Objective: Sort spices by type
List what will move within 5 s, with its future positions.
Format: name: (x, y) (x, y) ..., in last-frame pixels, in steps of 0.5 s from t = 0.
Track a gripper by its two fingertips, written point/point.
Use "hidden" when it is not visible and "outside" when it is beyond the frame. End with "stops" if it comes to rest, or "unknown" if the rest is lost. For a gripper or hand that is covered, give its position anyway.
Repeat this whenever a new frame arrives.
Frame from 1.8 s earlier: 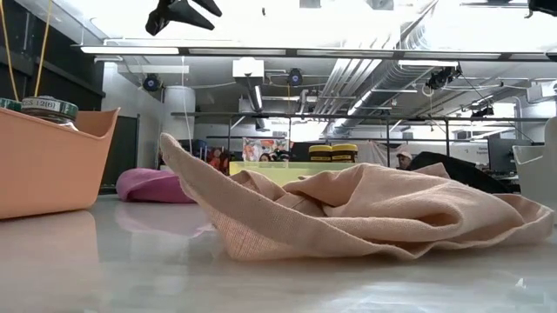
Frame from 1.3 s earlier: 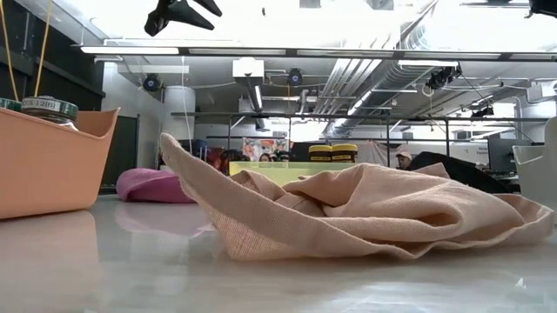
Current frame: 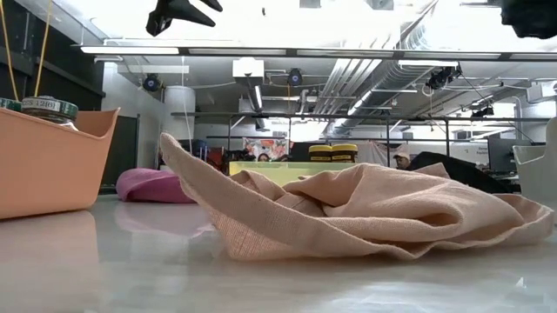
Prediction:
white plastic basket: (540, 174) (540, 174) (540, 173) (536, 168) (510, 165) stops
robot's left gripper: (215, 24)/(221, 12) (215, 25)/(221, 13) (216, 27)/(222, 15) (227, 44)/(234, 32) (235, 44)/(242, 33) (276, 22)/(279, 13) outside outside outside (150, 34)/(150, 34) (148, 55)/(148, 55)
robot's right gripper: outside outside outside outside outside outside (504, 65)/(504, 65) (471, 20)/(471, 21) outside outside outside

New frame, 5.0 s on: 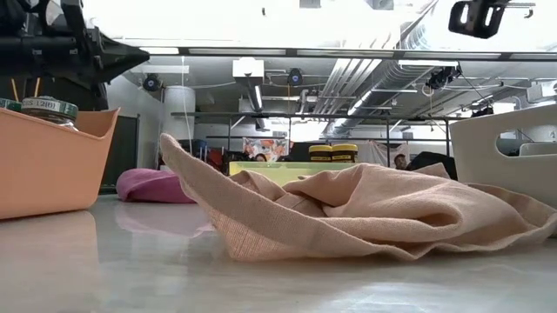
robot's left gripper: (148, 55)/(148, 55) (149, 57)/(149, 57) (148, 57)/(148, 57) (148, 57)/(148, 57) (148, 57)/(148, 57) (149, 57)/(149, 57) (149, 59)/(149, 59) (149, 61)/(149, 61) (149, 61)/(149, 61) (137, 68)/(137, 68) (136, 70)/(136, 70)
robot's right gripper: outside (445, 10)/(445, 10) (440, 35)/(440, 35) (434, 59)/(434, 59) (441, 127)/(441, 127) (445, 93)/(445, 93) (448, 68)/(448, 68) (447, 71)/(447, 71) stops

